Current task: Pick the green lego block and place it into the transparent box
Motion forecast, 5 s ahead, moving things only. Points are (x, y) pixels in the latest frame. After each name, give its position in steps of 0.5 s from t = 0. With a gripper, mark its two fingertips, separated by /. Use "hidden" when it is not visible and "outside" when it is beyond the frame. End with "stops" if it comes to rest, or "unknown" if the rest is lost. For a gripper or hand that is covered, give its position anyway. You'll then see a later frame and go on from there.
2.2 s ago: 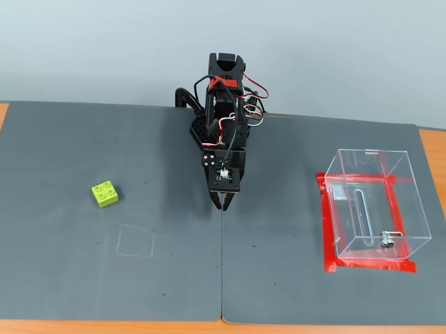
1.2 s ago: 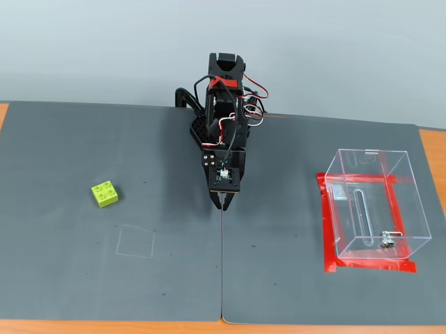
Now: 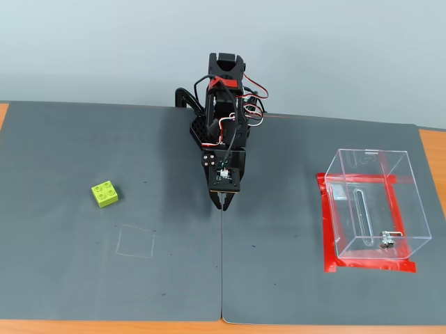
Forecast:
gripper: (222, 209)/(222, 209) (222, 209)/(222, 209) (220, 209)/(220, 209) (217, 198)/(217, 198) (192, 189)/(192, 189) (157, 166)/(156, 165) (139, 168)/(125, 155) (114, 179)/(99, 166) (107, 185)/(86, 166) (103, 194)/(82, 175) (104, 200)/(84, 181)

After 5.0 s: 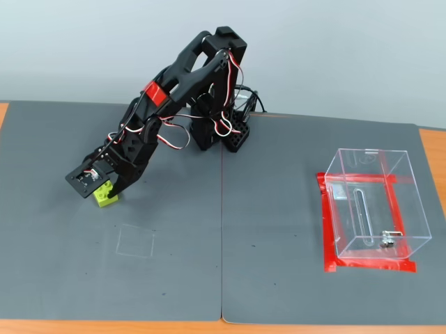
green lego block: (105, 194) (105, 194) (105, 194) (105, 194) (105, 194) (105, 193) (105, 193) (105, 193) (104, 194) (106, 196) (132, 208)
gripper: (104, 200)/(84, 181) (103, 203)/(83, 184) (102, 204)/(84, 185) (95, 206)/(81, 191) (91, 201)/(78, 186) (90, 207)/(77, 192) (97, 206)/(84, 191) (105, 204)/(93, 190) (106, 203)/(98, 195) (108, 205)/(100, 197) (126, 214)/(114, 207)

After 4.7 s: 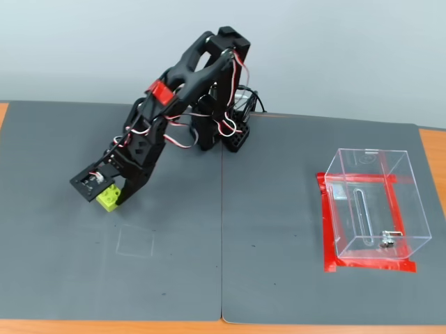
green lego block: (109, 198) (148, 214) (279, 215) (315, 197) (351, 180) (380, 166) (358, 206) (362, 212) stops
gripper: (112, 206)/(103, 198) (153, 221)/(139, 215) (282, 217)/(269, 220) (361, 167)/(356, 175) (384, 157)/(381, 166) (385, 160)/(383, 169) (385, 160)/(382, 171) (385, 161)/(382, 172) (372, 171)/(371, 172) (283, 197)/(283, 197) (229, 204)/(229, 204)

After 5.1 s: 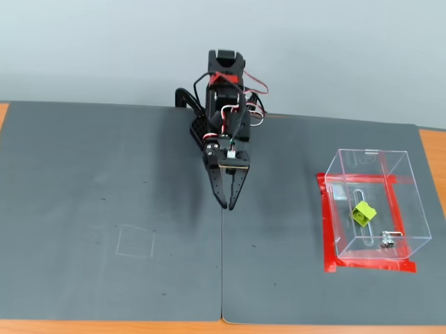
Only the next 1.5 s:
gripper: (228, 206)/(228, 206) (213, 213)/(213, 212) stops

